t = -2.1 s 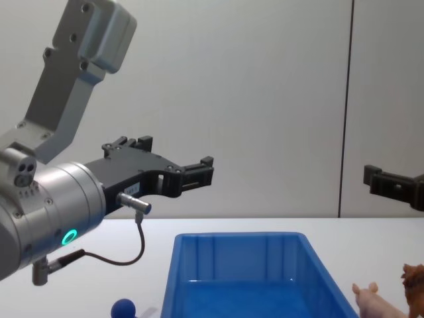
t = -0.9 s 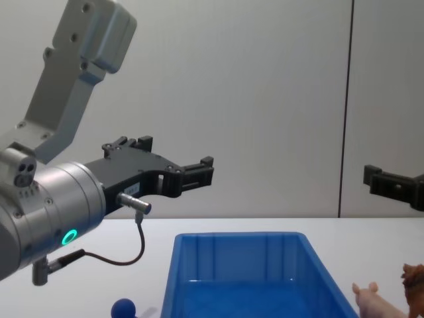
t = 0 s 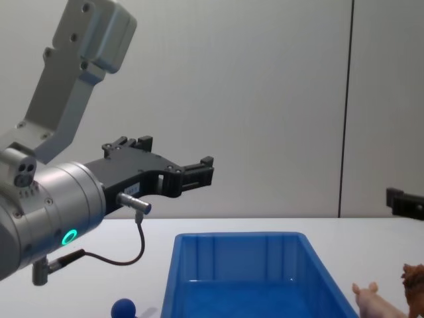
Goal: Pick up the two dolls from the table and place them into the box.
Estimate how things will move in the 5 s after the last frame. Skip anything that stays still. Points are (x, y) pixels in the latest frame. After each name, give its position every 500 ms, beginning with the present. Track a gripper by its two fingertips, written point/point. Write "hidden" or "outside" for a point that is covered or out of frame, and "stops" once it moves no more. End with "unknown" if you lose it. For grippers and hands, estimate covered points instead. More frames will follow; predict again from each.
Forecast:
brown toy lion: (421, 298) (421, 298) (421, 298) (421, 298) (423, 297) (421, 272) (390, 223) (305, 265) (221, 307) stops
right gripper: (394, 195)/(423, 185) (399, 230)/(423, 219) (404, 265)/(423, 253) (409, 300)/(423, 286) (423, 315)/(423, 304) (423, 284)/(423, 274) (383, 233)/(405, 223) (319, 234)/(350, 221) (256, 235)/(296, 218) (273, 244)/(327, 221) (329, 247)/(388, 226)

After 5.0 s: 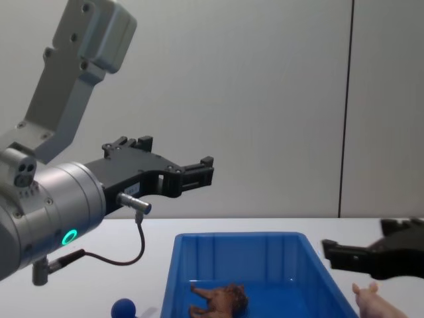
pink toy pig: (380, 310) (380, 310) (380, 310) (380, 310) (383, 309) (360, 261) (323, 251) (289, 281) hidden hidden hidden
right gripper: (329, 247)/(388, 226) (352, 281)/(406, 266) (375, 314)/(423, 307) (380, 317)/(419, 316) (378, 317)/(399, 317) (354, 275)/(377, 269) (318, 233)/(346, 225) (277, 210)/(321, 201) (293, 211)/(351, 199) (339, 216)/(398, 203) (377, 223)/(423, 211)

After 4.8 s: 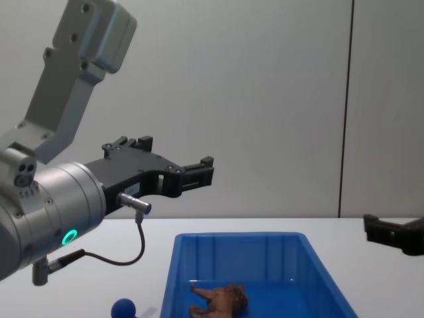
blue gourd-shaped doll: (124, 317) (124, 317) (124, 317) (124, 317) (124, 317) hidden (124, 314) (127, 301) (139, 267) (174, 208) (225, 282)
left gripper: (146, 142)/(208, 164) (132, 156)/(194, 177) (108, 199)/(169, 221) (92, 236)/(152, 258) (89, 262)/(147, 284) (93, 279)/(146, 301) (102, 291)/(140, 305) (113, 280)/(140, 289) (131, 247)/(150, 253) (166, 190)/(182, 195) (205, 155)/(235, 164)
right gripper: (370, 222)/(423, 209) (388, 225)/(423, 213) (391, 226)/(423, 214) stops

